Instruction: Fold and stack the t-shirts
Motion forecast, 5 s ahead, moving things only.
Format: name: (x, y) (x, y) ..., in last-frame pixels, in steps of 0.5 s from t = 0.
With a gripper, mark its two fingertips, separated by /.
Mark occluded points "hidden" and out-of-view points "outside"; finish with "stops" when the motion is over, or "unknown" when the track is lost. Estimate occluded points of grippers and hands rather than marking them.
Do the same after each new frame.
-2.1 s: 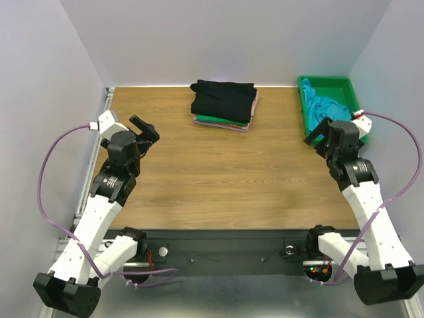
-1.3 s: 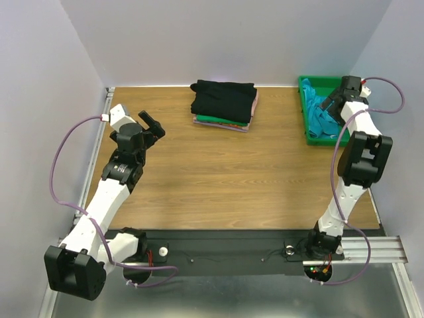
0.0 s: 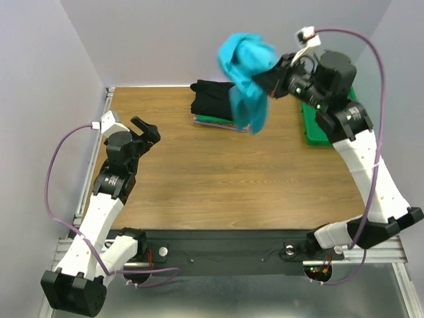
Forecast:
turquoise t-shirt: (248, 76) (229, 170) (227, 176) (227, 176) (230, 174) (227, 156) (223, 144) (219, 140) (182, 80) (197, 118) (210, 154)
robot's left gripper: (136, 139)/(155, 126) (134, 157)/(150, 140) (172, 193)/(190, 184) (190, 228)/(207, 225) (203, 229)/(203, 229) (190, 148)/(190, 148) (121, 98)/(121, 98) (134, 80)/(134, 80) (101, 18)/(101, 18) (154, 135)/(154, 135) (207, 212)/(207, 212)
robot's right gripper: (257, 75)/(257, 75) (260, 149)/(282, 153) (264, 178)/(285, 185) (267, 192)/(283, 198) (267, 190)/(268, 191) (278, 129)/(278, 129) (328, 64)/(328, 64) (302, 45)/(302, 45) (264, 19)/(264, 19) (267, 112)/(267, 112) (293, 166)/(293, 166)

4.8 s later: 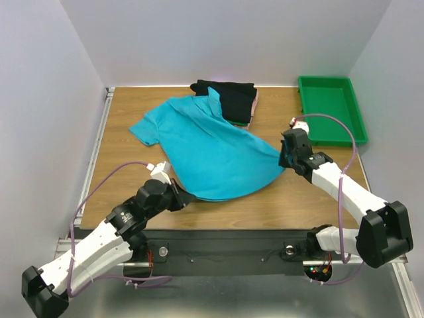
turquoise t-shirt: (207, 148) (215, 164) (221, 169) (222, 170) (221, 170) (228, 168) (235, 170) stops
robot's left gripper: (194, 196)/(194, 196) (219, 240)/(219, 240) (242, 237)/(261, 246) (168, 162)/(186, 151) (158, 154)/(174, 142) (159, 166)/(174, 153) (163, 180)/(179, 167) (165, 206)/(182, 192) (171, 217)/(191, 206) (172, 189)/(193, 179) (188, 165)/(207, 158)
robot's right gripper: (284, 159)/(284, 159) (296, 166)/(296, 166) (293, 153)/(312, 159) (264, 158)/(285, 163) (261, 163)/(282, 168) (265, 147)/(284, 151) (272, 138)/(291, 142) (285, 156)/(303, 168) (286, 164)/(302, 178) (283, 167)/(301, 179) (280, 167)/(299, 177)

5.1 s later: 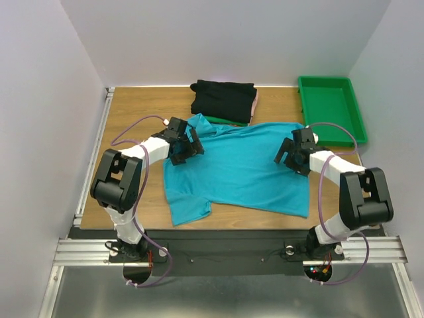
turquoise t-shirt: (236, 168) (235, 158) (235, 154) (235, 154) (236, 154) (236, 154) (236, 155) (235, 161) (237, 170) (239, 168) (241, 167)
robot's left gripper: (186, 161)/(204, 153) (185, 144)/(202, 135) (168, 160)/(187, 150) (170, 202)/(186, 192) (180, 197)/(180, 197) (181, 192)/(181, 192) (182, 195)/(182, 195) (182, 199)/(182, 199) (178, 205)/(178, 205) (184, 192)/(184, 192) (189, 161)/(189, 161)
robot's right gripper: (278, 161)/(297, 170) (275, 144)/(293, 152) (289, 154)/(306, 167) (295, 169)/(311, 185) (300, 174)/(316, 191) (299, 185)/(310, 199) (298, 193)/(302, 198) (301, 185)/(301, 185) (316, 198)/(316, 198) (311, 198)/(311, 198) (307, 184)/(308, 184)

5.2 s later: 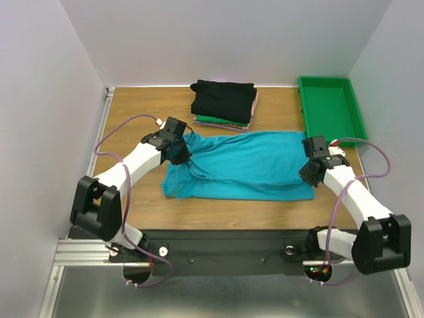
turquoise t-shirt: (242, 167) (240, 166) (240, 166) (239, 169) (234, 180) (235, 180) (235, 181) (235, 181) (235, 180) (234, 179) (233, 176)
robot's left gripper: (188, 160)/(188, 160) (181, 155)/(200, 147) (183, 162)/(202, 154) (176, 189)/(195, 179) (169, 202)/(187, 189) (189, 193)/(209, 185) (206, 163)/(226, 158) (197, 137)/(218, 133) (182, 146)/(194, 143) (189, 143)/(189, 143) (173, 131)/(182, 127)
robot's right gripper: (306, 179)/(307, 180) (302, 166)/(318, 180) (286, 161)/(304, 175) (277, 181)/(294, 194) (281, 189)/(297, 204) (281, 182)/(299, 196) (284, 179)/(302, 193) (288, 174)/(307, 188) (282, 141)/(301, 152) (278, 139)/(296, 147) (280, 139)/(298, 147)

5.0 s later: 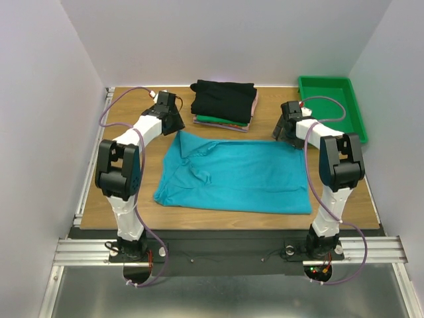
robot's left gripper: (172, 131)/(182, 127) (171, 147)/(190, 138) (184, 153)/(195, 148) (189, 145)/(189, 145) (188, 139)/(188, 139) (188, 139)/(188, 139) (189, 140)/(189, 140) (186, 143)/(186, 143) (185, 162)/(185, 162) (183, 186)/(186, 185) (174, 192)/(191, 181)
robot's right gripper: (280, 139)/(298, 147) (279, 138)/(297, 146) (277, 134)/(296, 142) (281, 132)/(300, 141) (287, 132)/(305, 142) (289, 134)/(301, 140) (296, 138)/(296, 138) (302, 139)/(302, 139) (306, 151)/(306, 151) (305, 157)/(305, 158) (292, 155)/(311, 166)

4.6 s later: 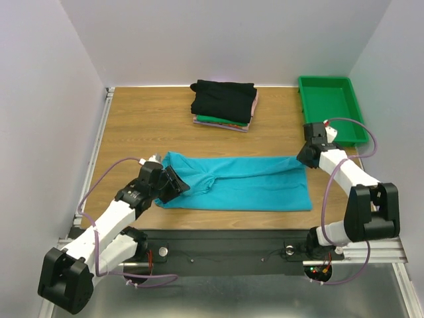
robot's left gripper: (179, 194)/(189, 187) (175, 184)/(192, 174) (177, 167)/(195, 157) (181, 180)/(198, 170) (171, 190)/(187, 179) (179, 194)/(184, 191) (190, 192)/(190, 192) (196, 199)/(196, 199) (178, 196)/(197, 185) (175, 181)/(193, 170) (177, 177)/(194, 166)
robot's right gripper: (303, 160)/(307, 163) (287, 154)/(307, 164) (276, 146)/(293, 155) (269, 155)/(286, 163) (268, 162)/(285, 169) (268, 162)/(286, 169) (268, 162)/(286, 169) (268, 162)/(286, 169) (244, 166)/(263, 167) (216, 187)/(225, 187) (216, 187)/(217, 187)

